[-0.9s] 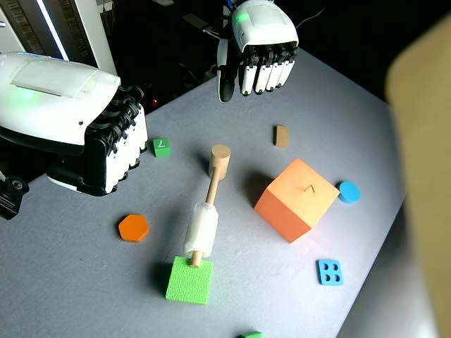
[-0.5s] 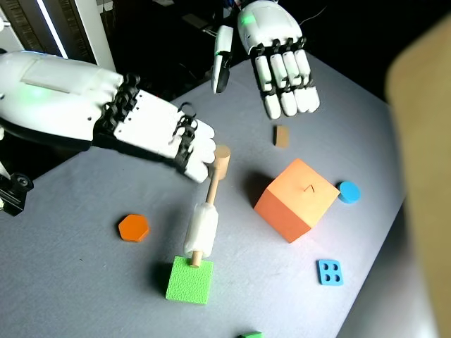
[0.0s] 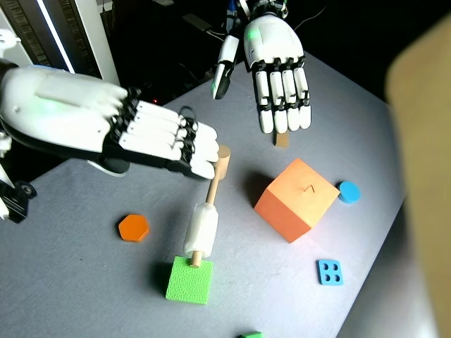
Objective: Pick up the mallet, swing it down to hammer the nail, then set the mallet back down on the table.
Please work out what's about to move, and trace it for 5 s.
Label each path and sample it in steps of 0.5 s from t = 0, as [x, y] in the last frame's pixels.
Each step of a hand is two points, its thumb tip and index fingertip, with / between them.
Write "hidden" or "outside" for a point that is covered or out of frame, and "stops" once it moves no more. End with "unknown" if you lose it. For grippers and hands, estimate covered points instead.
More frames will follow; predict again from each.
wooden mallet with white padded handle: [206, 209] [206, 209] [206, 209] [206, 209] [206, 209] [206, 209] [206, 209] [200, 209] [191, 208] [193, 213] [262, 205]
left robot hand: [123, 171]/[214, 134] [138, 192]/[209, 166] [168, 209]/[222, 202] [202, 214]/[249, 212] [214, 215]/[252, 217] [218, 215]/[249, 222] [218, 215]/[244, 221] [211, 210]/[229, 216] [203, 204]/[213, 210] [208, 203]/[218, 212] [278, 195]/[294, 202]
right robot hand: [216, 96]/[267, 131] [207, 102]/[244, 140] [227, 116]/[266, 152] [233, 125]/[273, 162] [235, 129]/[274, 166] [235, 133]/[277, 169] stops

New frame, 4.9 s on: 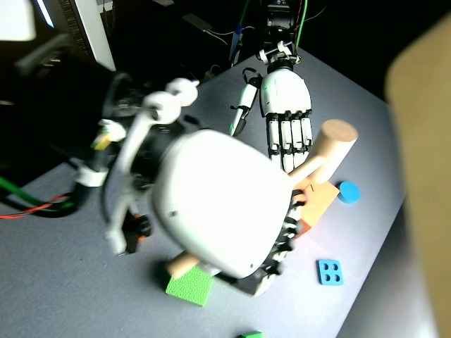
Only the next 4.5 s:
wooden mallet with white padded handle: [254, 210] [294, 187] [276, 215] [242, 218] [212, 212] [200, 168] [207, 154] [212, 160] [213, 171] [218, 185]
small thin nail: [311, 189] hidden hidden hidden [302, 193] stops
left robot hand: [271, 199]/[288, 206] [307, 180]/[321, 187] [289, 206]/[302, 213] [256, 207]/[269, 214] [226, 200]/[239, 207] [212, 160]/[221, 167] [215, 147]/[223, 153] [220, 152]/[237, 162] [213, 152]/[247, 161] [201, 149]/[255, 152]
right robot hand: [233, 135]/[276, 171] [233, 135]/[276, 171] [233, 135]/[276, 171] [233, 136]/[276, 171] [235, 135]/[278, 170] [241, 129]/[288, 165] [236, 118]/[282, 158] [232, 114]/[276, 155] stops

